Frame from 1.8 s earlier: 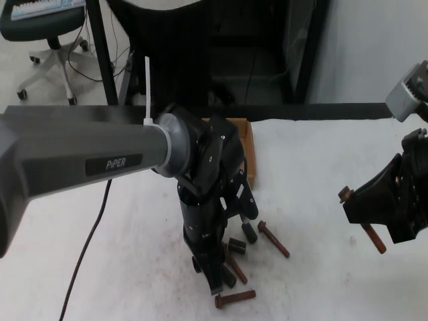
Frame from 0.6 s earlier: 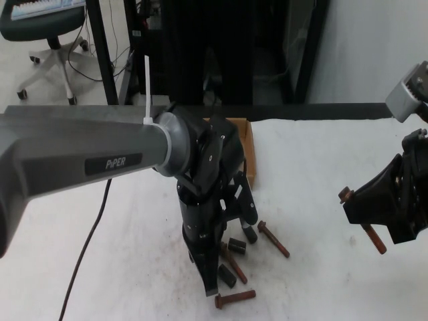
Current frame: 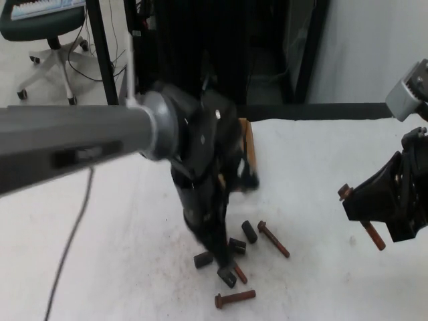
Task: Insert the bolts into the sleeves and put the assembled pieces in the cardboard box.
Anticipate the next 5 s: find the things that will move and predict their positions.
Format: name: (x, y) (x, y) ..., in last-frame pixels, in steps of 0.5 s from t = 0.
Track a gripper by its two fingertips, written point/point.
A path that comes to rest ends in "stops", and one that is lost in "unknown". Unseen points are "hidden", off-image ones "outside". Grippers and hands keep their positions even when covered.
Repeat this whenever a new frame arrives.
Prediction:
rusty bolt: (362, 217) (350, 197) (345, 191) (349, 212) (350, 218) (350, 218) (350, 218) (349, 214) (336, 133) (327, 69) (290, 98)
black sleeve: (204, 259) (204, 259) (204, 259) (204, 259) (202, 261) (201, 261) (202, 260) (200, 255) (208, 194) (202, 175) (196, 207)
left gripper: (202, 231)/(213, 254) (211, 225)/(221, 262) (206, 236)/(218, 265) (201, 246)/(211, 270) (200, 254)/(206, 273) (200, 255)/(205, 273) (201, 254)/(206, 271) (198, 250)/(203, 264) (207, 188)/(213, 202) (201, 168)/(210, 185) (194, 199)/(203, 218)
right gripper: (347, 211)/(352, 199) (337, 189)/(342, 178) (333, 182)/(338, 171) (336, 203)/(341, 192) (337, 209)/(342, 198) (337, 209)/(342, 198) (337, 209)/(342, 198) (337, 206)/(342, 194) (327, 119)/(332, 111) (321, 51)/(326, 43) (283, 80)/(289, 70)

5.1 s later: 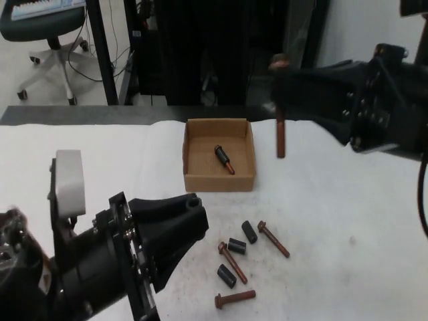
rusty bolt: (280, 106) (272, 102) (268, 147) (267, 165) (267, 165) (267, 166) (266, 167) (266, 168) (266, 169) (268, 159) (272, 141)
left gripper: (194, 203)/(203, 223) (184, 320)/(189, 320) (185, 314)/(191, 320) (183, 311)/(189, 320) (171, 308)/(177, 320) (165, 307)/(172, 320) (165, 307)/(172, 320) (165, 307)/(172, 320) (166, 306)/(173, 320) (182, 269)/(188, 284) (209, 208)/(213, 223)
right gripper: (274, 88)/(280, 78) (265, 85)/(272, 74) (261, 131)/(267, 120) (259, 149)/(265, 139) (259, 150)/(265, 140) (259, 150)/(265, 140) (259, 152)/(264, 142) (259, 152)/(264, 142) (259, 153)/(264, 143) (261, 143)/(266, 133) (263, 126)/(269, 116)

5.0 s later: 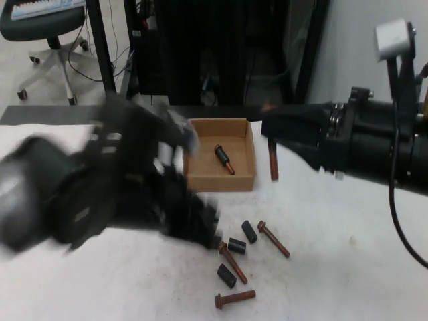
rusty bolt: (272, 141) (236, 145) (205, 148) (195, 150) (195, 148) (194, 151) (193, 168) (194, 188) (199, 215) (205, 237) hidden
black sleeve: hidden hidden (203, 219) (205, 217) (203, 207) (198, 203) (198, 202) (198, 203) (199, 209) (204, 227) hidden
left gripper: (209, 208)/(213, 223) (205, 211)/(211, 227) (202, 213)/(210, 231) (204, 211)/(212, 230) (202, 201)/(211, 219) (197, 196)/(207, 213) (197, 196)/(207, 212) (197, 196)/(206, 213) (198, 201)/(208, 220) (203, 219)/(211, 240) (199, 158)/(204, 172)
right gripper: (263, 126)/(269, 116) (228, 131)/(234, 119) (197, 137)/(204, 122) (187, 140)/(193, 124) (186, 138)/(193, 123) (186, 140)/(192, 125) (185, 157)/(192, 142) (186, 176)/(193, 157) (184, 177)/(193, 148) (226, 85)/(232, 70) (238, 94)/(242, 84)

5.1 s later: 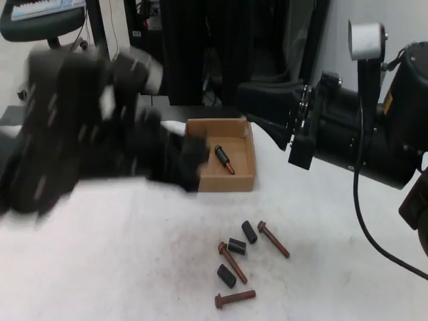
rusty bolt: hidden (215, 122) (211, 145) (206, 150) (204, 152) (204, 165) stops
black sleeve: hidden (217, 118) hidden hidden hidden (205, 165) stops
left gripper: (197, 142)/(202, 154) (214, 112)/(221, 121) (208, 136)/(217, 142) (203, 141)/(212, 147) (199, 140)/(210, 146) (192, 132)/(211, 139) (182, 90)/(209, 99) (138, 185)/(136, 225) (128, 236)/(123, 293) (124, 262)/(118, 318) (124, 266)/(117, 320)
right gripper: (238, 102)/(242, 92) (279, 128)/(282, 119) (300, 154)/(302, 146) (300, 158)/(302, 150) (299, 162)/(302, 154) (298, 169)/(301, 161) (296, 197)/(298, 189) (276, 239)/(280, 231) (242, 244)/(247, 236) (232, 247)/(243, 238) (226, 254)/(240, 242)

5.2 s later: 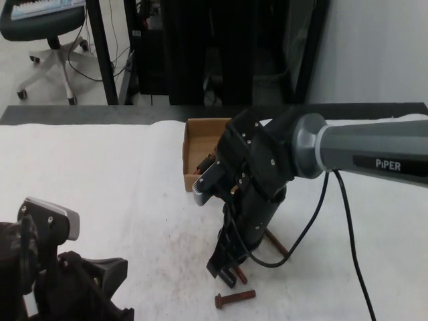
rusty bolt: (233, 262) (233, 262) (233, 262) (233, 262) (233, 262) (233, 259) (234, 257) (229, 165) (223, 77) (272, 48) (367, 79)
left gripper: (124, 266)/(117, 320) (123, 270)/(117, 320) (123, 274)/(116, 320) (122, 277)/(115, 320) (122, 277)/(115, 320) (122, 277)/(115, 320) (122, 277)/(115, 320) (122, 274)/(116, 320) (133, 277)/(127, 320) (173, 224)/(173, 241) (210, 216)/(224, 230)
right gripper: (223, 257)/(237, 245) (223, 257)/(236, 245) (223, 258)/(236, 246) (223, 259)/(235, 249) (224, 259)/(234, 250) (224, 255)/(233, 248) (225, 251)/(233, 245) (219, 156)/(225, 149) (211, 66)/(217, 57) (262, 30)/(268, 21) (354, 63)/(360, 53)

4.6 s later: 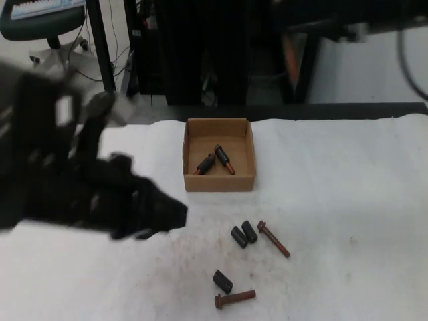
rusty bolt: (285, 40) (388, 89) (395, 108) (395, 108) (392, 124) (390, 140) (379, 157) stops
left gripper: (181, 209)/(182, 221) (217, 218)/(234, 232) (204, 264)/(220, 273) (247, 229)/(263, 231) (234, 230)/(256, 235) (221, 231)/(249, 239) (234, 235)/(255, 246) (230, 235)/(251, 251) (227, 231)/(251, 242) stops
right gripper: (275, 21)/(281, 11) (373, 74)/(380, 63) (379, 92)/(385, 82) (379, 92)/(385, 82) (376, 109)/(383, 98) (374, 126)/(381, 115) (364, 141)/(370, 130) stops

